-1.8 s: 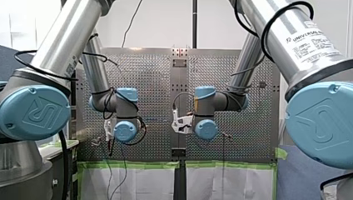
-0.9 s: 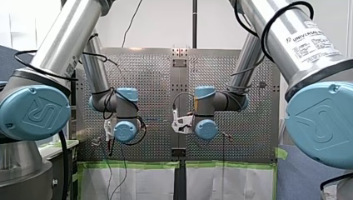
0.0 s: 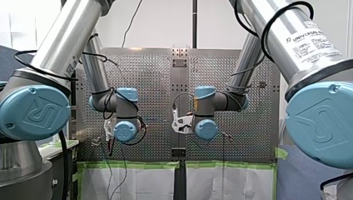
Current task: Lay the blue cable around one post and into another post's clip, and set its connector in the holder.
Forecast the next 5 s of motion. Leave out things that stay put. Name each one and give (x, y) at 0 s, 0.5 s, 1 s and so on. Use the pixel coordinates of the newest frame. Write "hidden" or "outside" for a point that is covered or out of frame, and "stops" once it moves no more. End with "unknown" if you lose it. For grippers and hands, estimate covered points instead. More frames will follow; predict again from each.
blue cable: (125, 161) (125, 161) (125, 161) (125, 161) (125, 161) (125, 161) (125, 161) (125, 162) (123, 166) stops
robot's left gripper: (139, 122) (139, 122) (139, 122) (139, 122) (139, 122) (139, 122) (139, 122) (139, 122) (140, 130) (138, 138) (138, 138)
robot's right gripper: (189, 118) (189, 118) (189, 118) (189, 118) (189, 118) (189, 118) (189, 118) (189, 118) (184, 131) stops

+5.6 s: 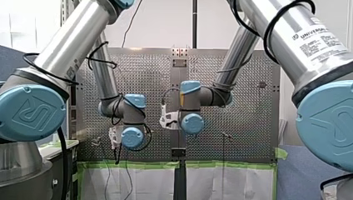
blue cable: (127, 165) (126, 158) (124, 151) (121, 144) (117, 137) (112, 130) (109, 124) (106, 119) (103, 115) (99, 115) (94, 117)
robot's left gripper: (142, 128) (139, 119) (138, 104) (133, 92) (126, 82) (116, 73) (114, 58) (111, 45) (107, 40) (102, 39) (95, 44)
robot's right gripper: (179, 116) (182, 100) (181, 98) (176, 92) (176, 77) (172, 60) (169, 54) (166, 46) (164, 42) (161, 43) (161, 45)

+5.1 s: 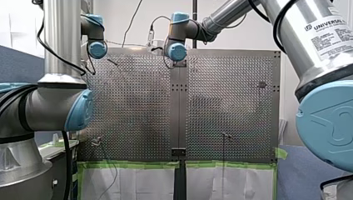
blue cable: (93, 117) (90, 119) (90, 120) (93, 122) (96, 122) (97, 123) (98, 123) (99, 123) (100, 124) stops
robot's left gripper: (92, 44) (87, 50) (92, 56) (97, 63) (100, 64) (99, 66) (102, 68) (101, 65) (100, 69) (102, 72) (106, 71)
robot's right gripper: (160, 46) (157, 51) (159, 51) (163, 55) (166, 62) (168, 66) (169, 68) stops

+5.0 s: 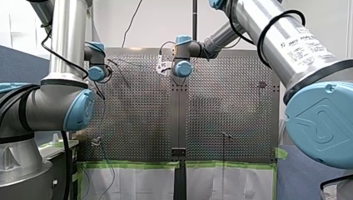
blue cable: (102, 124) (102, 122) (104, 119) (106, 116) (110, 114) (115, 112) (120, 110) (124, 108) (128, 108) (129, 109) (130, 112)
robot's left gripper: (106, 71) (106, 75) (102, 78) (99, 78) (100, 79) (101, 81) stops
robot's right gripper: (169, 69) (171, 71) (179, 78) (187, 87) (196, 97) (210, 105) (225, 111) (241, 120) (249, 136) (249, 139) (253, 144)

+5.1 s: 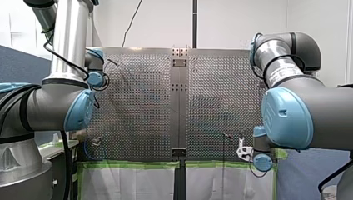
robot's left gripper: (102, 82) (102, 82) (102, 82) (102, 82) (101, 84) (98, 87) (97, 83) (95, 79) (91, 62) (93, 41) (94, 46)
robot's right gripper: (254, 147) (258, 154) (260, 146) (256, 137) (255, 135) (254, 135) stops

